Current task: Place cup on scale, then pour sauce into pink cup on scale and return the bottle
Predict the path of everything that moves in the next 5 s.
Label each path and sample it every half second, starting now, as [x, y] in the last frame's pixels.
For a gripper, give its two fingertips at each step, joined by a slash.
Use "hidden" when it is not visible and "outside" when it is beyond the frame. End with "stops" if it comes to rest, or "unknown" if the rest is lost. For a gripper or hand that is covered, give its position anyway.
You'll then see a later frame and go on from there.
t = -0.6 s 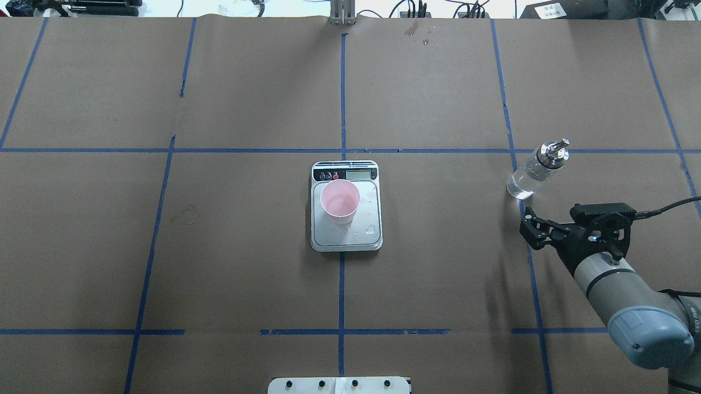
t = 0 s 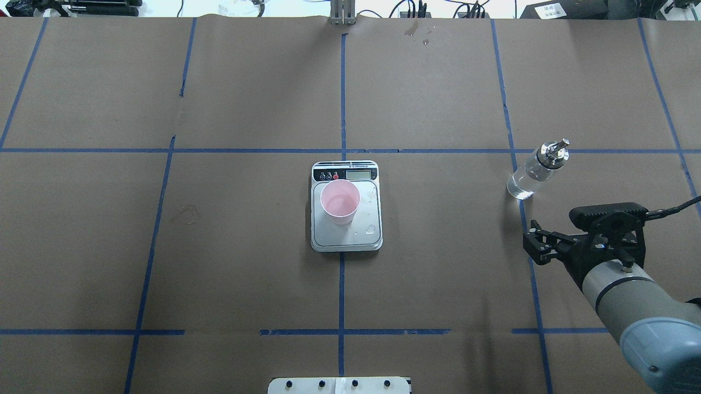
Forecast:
robot's right gripper: [538, 225]/[592, 220] [551, 209]/[608, 204] [614, 152]/[671, 140] outside outside outside outside outside outside stops

